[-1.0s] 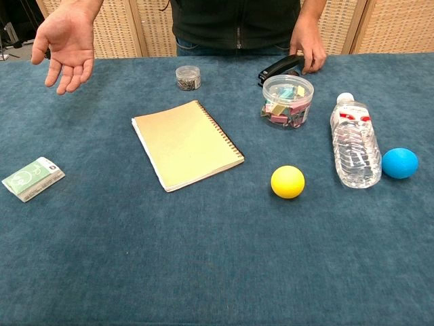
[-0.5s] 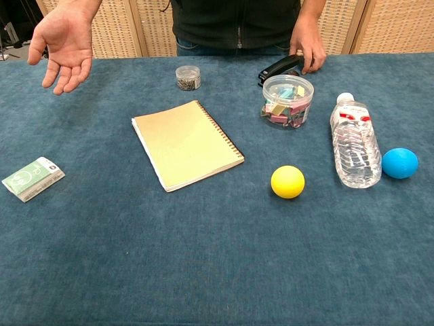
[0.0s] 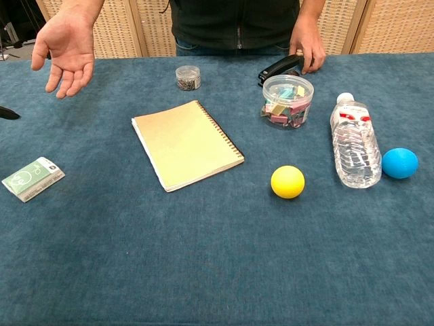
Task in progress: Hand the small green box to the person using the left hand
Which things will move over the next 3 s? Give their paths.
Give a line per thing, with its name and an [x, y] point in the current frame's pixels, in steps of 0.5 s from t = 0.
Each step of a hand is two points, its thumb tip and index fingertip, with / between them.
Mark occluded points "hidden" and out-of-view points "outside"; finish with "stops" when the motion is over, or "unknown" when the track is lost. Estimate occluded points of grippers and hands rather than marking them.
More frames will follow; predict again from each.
small green box: [33, 179] [33, 179] [26, 168] [22, 67] [53, 41] [61, 44] [62, 44]
five-fingered robot hand: [0, 185]/[20, 117] [22, 202]/[66, 136] [22, 189]/[46, 151] [22, 90]/[41, 48] [59, 59]/[61, 20] [58, 41]/[44, 0] outside
human hand on the left: [35, 69]/[49, 91] [40, 71]/[54, 92] [40, 69]/[54, 91] [46, 52]/[50, 87] [36, 40]/[42, 75] [29, 55]/[38, 68] [31, 55]/[40, 69]

